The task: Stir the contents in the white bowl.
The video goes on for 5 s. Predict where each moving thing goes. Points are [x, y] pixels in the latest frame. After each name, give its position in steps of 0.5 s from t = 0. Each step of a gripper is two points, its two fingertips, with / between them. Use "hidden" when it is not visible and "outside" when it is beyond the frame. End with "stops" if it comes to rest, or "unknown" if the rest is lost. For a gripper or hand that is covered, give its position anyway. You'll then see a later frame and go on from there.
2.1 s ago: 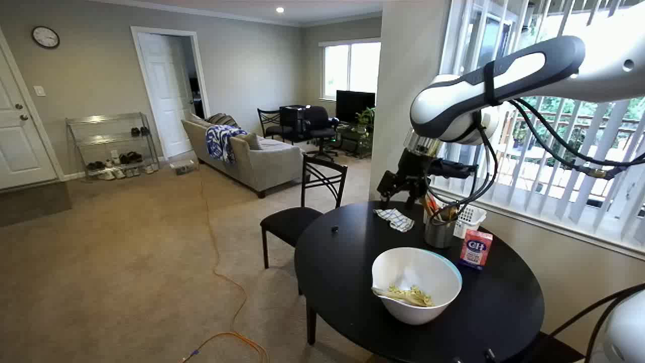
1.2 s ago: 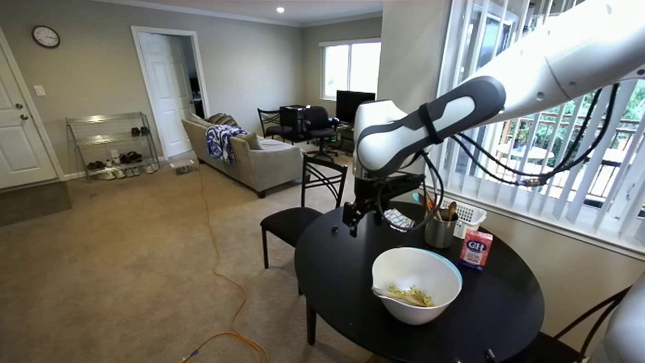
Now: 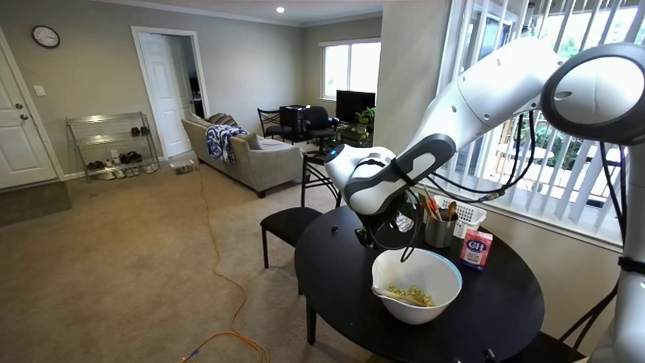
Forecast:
gripper: [396, 229]/[377, 247] [404, 227]/[388, 250] [392, 244]/[377, 267] [384, 261]/[370, 284] [371, 259]/[357, 282] [375, 261]/[361, 284] [387, 266]/[375, 290] [390, 270]/[378, 294] stops

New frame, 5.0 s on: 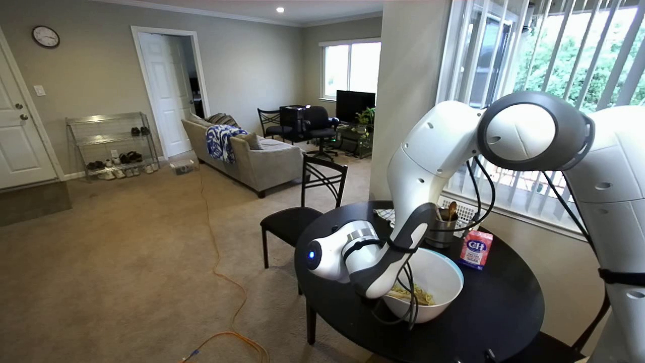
wooden slotted spoon: [400, 297] [400, 297] [401, 295] [403, 293] [408, 288] [411, 284] [410, 283] [408, 282] [407, 281] [400, 277] [386, 266]
gripper: [392, 267]/[379, 290] [392, 270]/[382, 288] [387, 278]/[384, 284] [386, 281]/[384, 284] [394, 269]/[392, 272] [401, 261]/[398, 263] [402, 260]/[398, 260] [405, 262]/[401, 262] [404, 262]/[400, 262] [400, 260]/[397, 260] [387, 241]/[384, 240]

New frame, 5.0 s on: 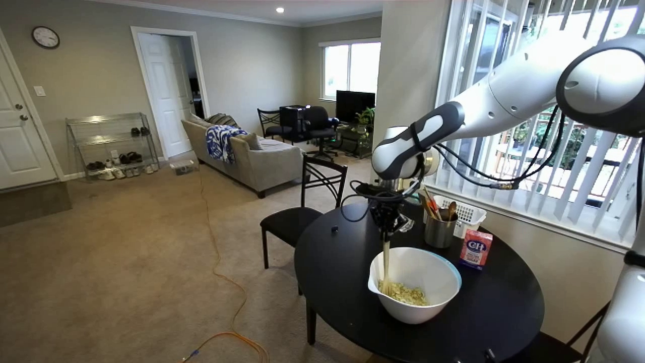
wooden slotted spoon: [386, 266] [376, 264] [376, 268] [383, 269] [389, 270] [395, 272] [410, 275] [405, 276] [401, 277] [395, 278] [389, 275]
white mixing bowl with blue handle: [414, 284] [405, 287] stops
gripper: [387, 241]/[384, 240] [372, 239]/[370, 238] [374, 243]/[372, 241] [389, 242]/[387, 240] [401, 243]/[399, 241] [407, 244]/[405, 242] [423, 245]/[421, 243] [423, 248]/[420, 247] [414, 250]/[411, 249] [404, 250]/[402, 248] [399, 244]/[397, 242]

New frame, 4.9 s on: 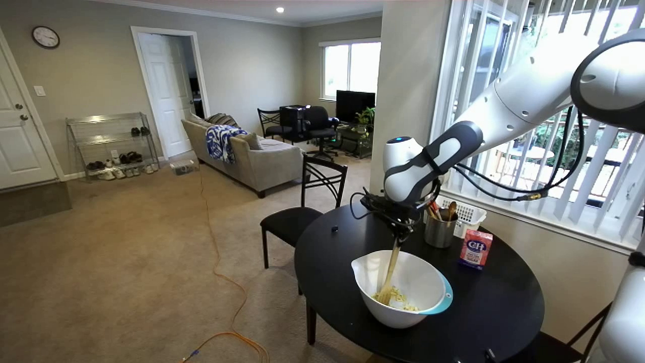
wooden slotted spoon: [389, 276] [388, 272] [399, 271] [407, 278] [406, 279] [393, 276] [394, 276] [402, 277] [410, 278] [404, 278] [393, 278]
gripper: [400, 246]/[398, 244] [399, 242]/[397, 240] [407, 241]/[406, 239] [413, 246]/[410, 245] [412, 251]/[409, 250] [399, 251]/[396, 249] [395, 244]/[393, 242] [405, 243]/[403, 241] [414, 245]/[412, 244] [413, 250]/[411, 248] [400, 252]/[397, 250]

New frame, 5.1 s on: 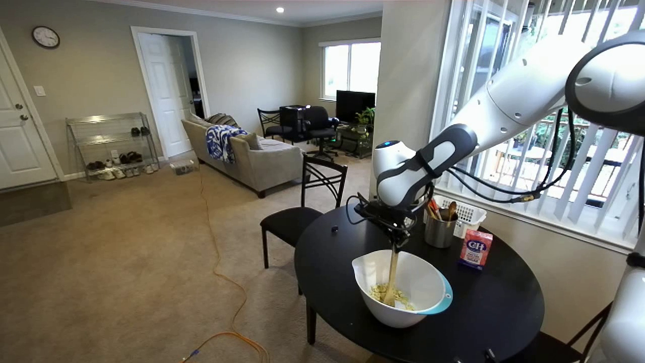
wooden slotted spoon: [391, 278] [383, 272] [392, 270] [392, 272] [392, 274] [391, 276] [383, 271] [394, 264] [403, 272] [406, 282] [393, 280]
gripper: [398, 251]/[396, 250] [392, 245]/[390, 243] [398, 242]/[396, 240] [410, 246]/[408, 244] [405, 251]/[402, 250] [395, 250]/[393, 249] [388, 242]/[386, 240] [397, 235]/[395, 233] [409, 238]/[407, 237] [406, 253]/[404, 251] [390, 256]/[388, 254]

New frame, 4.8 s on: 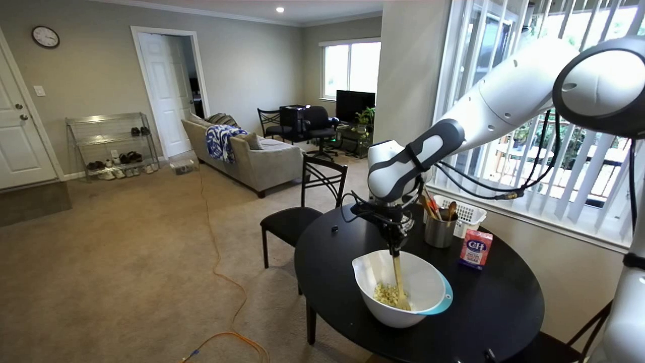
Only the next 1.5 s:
wooden slotted spoon: [399, 282] [385, 278] stops
gripper: [397, 256]/[394, 254] [383, 253]/[381, 251] [384, 249]/[382, 247] [389, 248]/[385, 244]

